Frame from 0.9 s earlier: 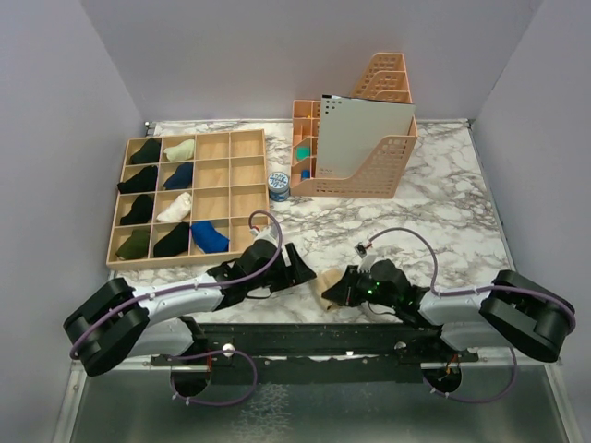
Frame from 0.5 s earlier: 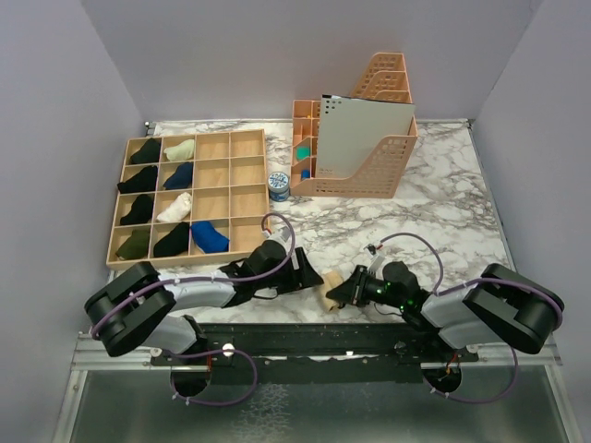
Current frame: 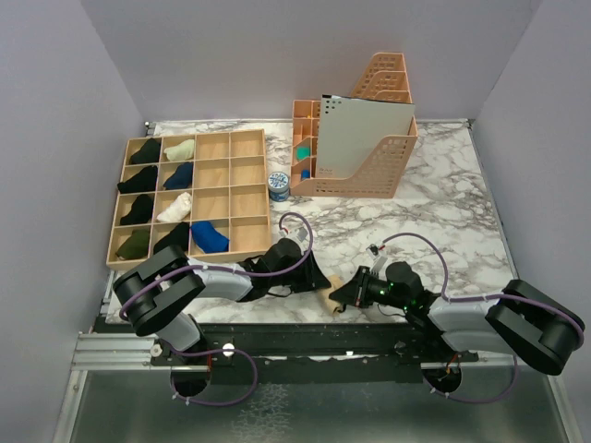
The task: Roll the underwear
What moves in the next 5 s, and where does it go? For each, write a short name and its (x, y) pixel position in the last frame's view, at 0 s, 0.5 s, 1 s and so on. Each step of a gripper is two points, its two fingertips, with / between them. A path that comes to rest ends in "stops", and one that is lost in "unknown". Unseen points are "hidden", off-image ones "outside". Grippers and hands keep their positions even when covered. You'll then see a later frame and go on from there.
beige rolled underwear: (331, 293) (327, 291) (307, 285) (291, 280) (291, 283) (293, 285) (302, 285) (305, 284) (307, 281) (310, 281) (301, 274)
robot's left gripper: (322, 284)/(329, 283) (317, 281)/(321, 280) (287, 274)/(291, 272) (285, 275)/(289, 274) (281, 278)/(292, 274) (270, 281)/(294, 270) (280, 281)/(299, 272) (298, 283)/(313, 276) (303, 279)/(313, 273) (307, 276)/(313, 274) (299, 275)/(305, 273)
robot's right gripper: (331, 295)/(332, 295) (323, 287)/(332, 283) (298, 294)/(310, 282) (289, 294)/(297, 284) (293, 288)/(294, 287) (291, 288)/(292, 288) (304, 291)/(305, 291) (306, 289)/(306, 290) (308, 289)/(308, 290) (315, 289)/(319, 291) (327, 272)/(336, 271)

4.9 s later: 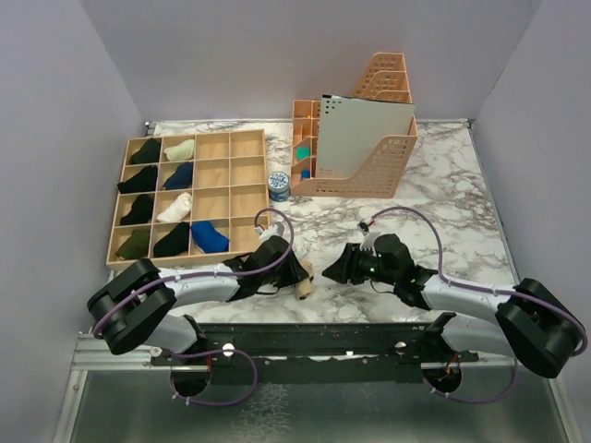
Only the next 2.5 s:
beige rolled underwear: (304, 280) (291, 249) (263, 222) (259, 228) (254, 234) (254, 236)
robot's left gripper: (300, 276)/(306, 274) (290, 245)/(297, 244) (251, 210)/(256, 206) (250, 231)/(254, 226) (250, 236)/(253, 231) (245, 239)/(258, 219)
robot's right gripper: (323, 273)/(332, 272) (335, 275)/(345, 274) (337, 278)/(347, 277) (338, 280)/(349, 279) stops

